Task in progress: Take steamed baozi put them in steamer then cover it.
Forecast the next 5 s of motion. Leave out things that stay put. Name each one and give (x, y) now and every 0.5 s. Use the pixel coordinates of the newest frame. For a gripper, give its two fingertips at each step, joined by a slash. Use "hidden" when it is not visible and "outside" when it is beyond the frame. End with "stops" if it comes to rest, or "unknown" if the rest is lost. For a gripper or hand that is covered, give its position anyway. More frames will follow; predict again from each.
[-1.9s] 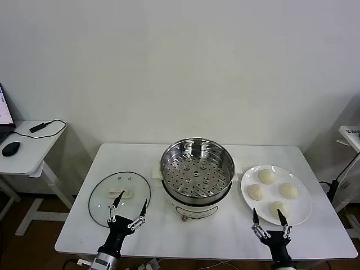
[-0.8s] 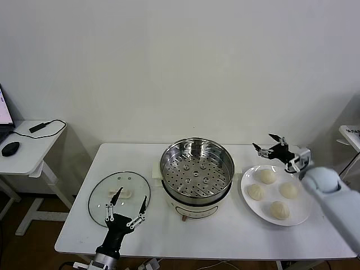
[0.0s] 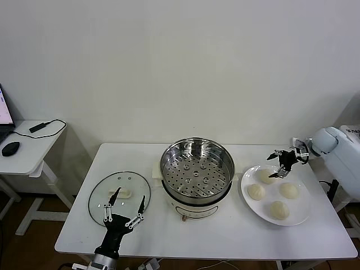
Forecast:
white baozi: (267, 176) (267, 176) (267, 176) (267, 172) (258, 157) (238, 141) (217, 148) (196, 154) (194, 157) stops
robot's left gripper: (119, 188)/(144, 196) (118, 190)/(144, 198) (118, 190)/(143, 198) (117, 189)/(142, 197) (118, 187)/(144, 195) (116, 186)/(143, 194) (113, 186)/(140, 194) stops
robot's right gripper: (272, 161)/(274, 178) (269, 165)/(273, 182) (268, 167)/(272, 183) (268, 168)/(271, 181) (258, 145)/(265, 159) (219, 129)/(233, 139) (197, 144)/(213, 149) (192, 153)/(207, 157) (190, 153)/(209, 158) (214, 137)/(232, 149) (253, 154)/(264, 172)

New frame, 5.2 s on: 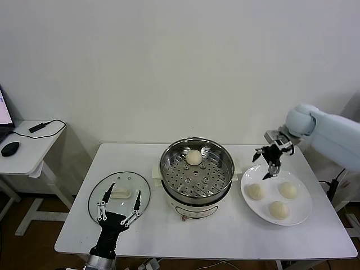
white baozi: (256, 192) (256, 192) (255, 191) (255, 189) (253, 175) (227, 154) (200, 162) (181, 169) (177, 173) stops
robot's left gripper: (113, 184)/(140, 192) (112, 185)/(139, 193) (111, 186)/(138, 193) (110, 184)/(137, 191) (111, 182)/(139, 189) (112, 180)/(140, 188) (110, 179)/(139, 187) (109, 180)/(137, 187) (107, 179)/(135, 186) (109, 179)/(138, 186) (110, 179)/(139, 186)
robot's right gripper: (258, 164)/(267, 182) (259, 177)/(266, 195) (256, 181)/(262, 199) (257, 183)/(261, 197) (255, 163)/(262, 177) (222, 146)/(230, 161) (192, 154)/(200, 168) (180, 162)/(187, 176) (175, 164)/(183, 181) (196, 153)/(206, 171) (256, 159)/(268, 178)

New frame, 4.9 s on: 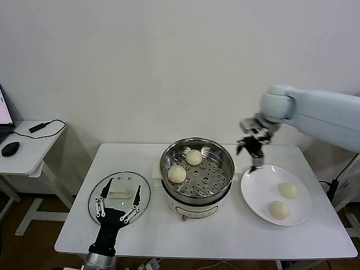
white baozi: (279, 210) (279, 210) (279, 210) (279, 210) (274, 191) (251, 169) (221, 167) (208, 179) (205, 188) stops
robot's left gripper: (111, 179)/(139, 186) (109, 181)/(138, 188) (108, 182)/(137, 189) (108, 183)/(136, 190) (109, 181)/(137, 188) (109, 180)/(138, 187) (107, 178)/(136, 185) (104, 177)/(134, 183) stops
robot's right gripper: (246, 155)/(258, 174) (276, 181)/(286, 200) (277, 196)/(286, 215) (277, 201)/(284, 218) (275, 190)/(283, 205) (245, 153)/(259, 166) (212, 164)/(230, 169) (201, 181)/(219, 180) (199, 191)/(217, 188) (198, 183)/(220, 181) (232, 142)/(252, 154)

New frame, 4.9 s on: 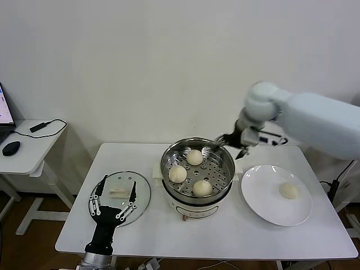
white baozi: (289, 191) (289, 191) (289, 191) (289, 191) (289, 191) (284, 177) (251, 148) (220, 159) (215, 164) (215, 167) (216, 170)
robot's right gripper: (220, 150)/(241, 158) (277, 143)/(290, 161) (293, 170)/(302, 188) (291, 180)/(298, 198) (289, 183)/(295, 198) (289, 169)/(295, 184) (252, 141)/(260, 156) (223, 152)/(230, 166) (216, 156)/(223, 170) (217, 160)/(224, 174) (215, 159)/(224, 176)

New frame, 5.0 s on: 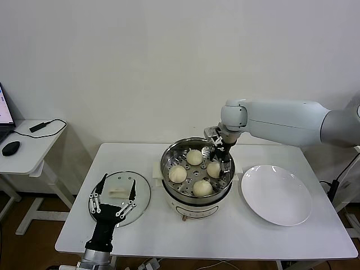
robot's left gripper: (105, 175)/(134, 181) (107, 173)/(136, 181) (105, 167)/(133, 174) (105, 168)/(129, 178) (111, 185)/(123, 197) (113, 187)/(119, 198) (114, 183)/(118, 194) (116, 178)/(120, 189) (117, 177)/(121, 188) (119, 181)/(120, 184) (114, 180)/(115, 182)
robot's right gripper: (215, 159)/(224, 176) (195, 143)/(201, 164) (205, 93)/(191, 111) (274, 106)/(250, 111) (304, 149)/(279, 148) (308, 170)/(282, 168) (309, 175)/(284, 172) (309, 176)/(284, 174) (311, 176)/(286, 174) (310, 175)/(284, 173) (307, 173)/(281, 172)

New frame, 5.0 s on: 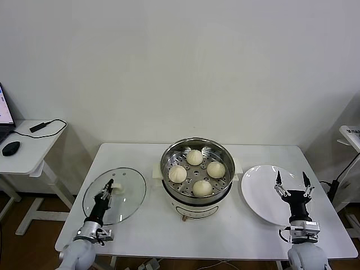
glass lid with white handle: (114, 196) (112, 170) (146, 159) (183, 163) (196, 163) (199, 164) (199, 166) stops
robot's left gripper: (114, 180)/(115, 182) (105, 155)/(106, 157) (134, 136)/(136, 138) (174, 139)/(175, 142) (191, 140)/(192, 142) (197, 141)/(197, 143) (200, 142)/(200, 145) (199, 146)/(199, 148) (198, 145)/(198, 147) (198, 144)/(197, 150) (198, 143)/(198, 158)
robot's right gripper: (307, 173)/(281, 172) (303, 172)/(278, 171) (299, 171)/(275, 170) (296, 173)/(273, 172) (295, 174)/(272, 173) stops

